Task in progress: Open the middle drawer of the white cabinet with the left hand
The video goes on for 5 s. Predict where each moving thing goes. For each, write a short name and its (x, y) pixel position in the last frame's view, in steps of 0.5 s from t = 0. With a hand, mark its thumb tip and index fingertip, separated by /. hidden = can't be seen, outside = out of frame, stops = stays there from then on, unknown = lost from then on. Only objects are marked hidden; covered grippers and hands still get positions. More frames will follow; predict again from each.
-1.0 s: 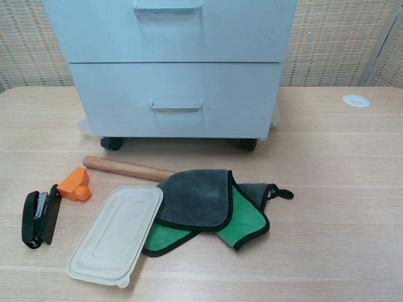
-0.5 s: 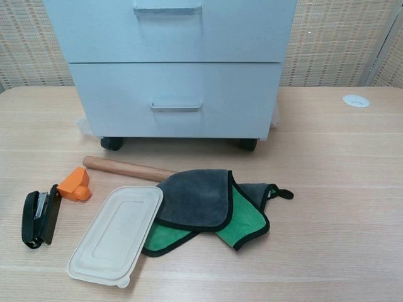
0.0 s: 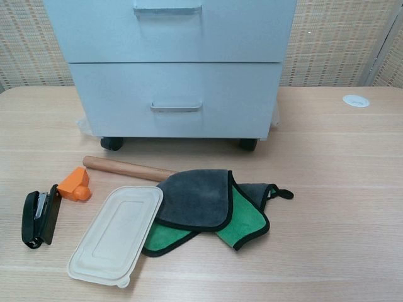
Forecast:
white cabinet middle drawer: (170, 19) (170, 19) (170, 19) (170, 19) (170, 19) (169, 20) (168, 24) (166, 29) (163, 33) (161, 37) (159, 40)
five-fingered robot hand: outside (2, 33)/(48, 28) (60, 13)/(103, 10) (95, 0)/(134, 3) (115, 1)/(152, 8) (121, 4)/(156, 11) (122, 9)/(156, 16) (111, 11)/(151, 21) (100, 19)/(143, 25) (89, 22)/(134, 30) (78, 25)/(126, 33)

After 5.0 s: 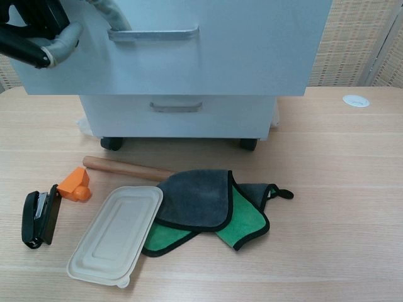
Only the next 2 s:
five-fingered robot hand: (78, 25)/(126, 33) (66, 27)/(119, 37) (50, 2)/(110, 18) outside outside

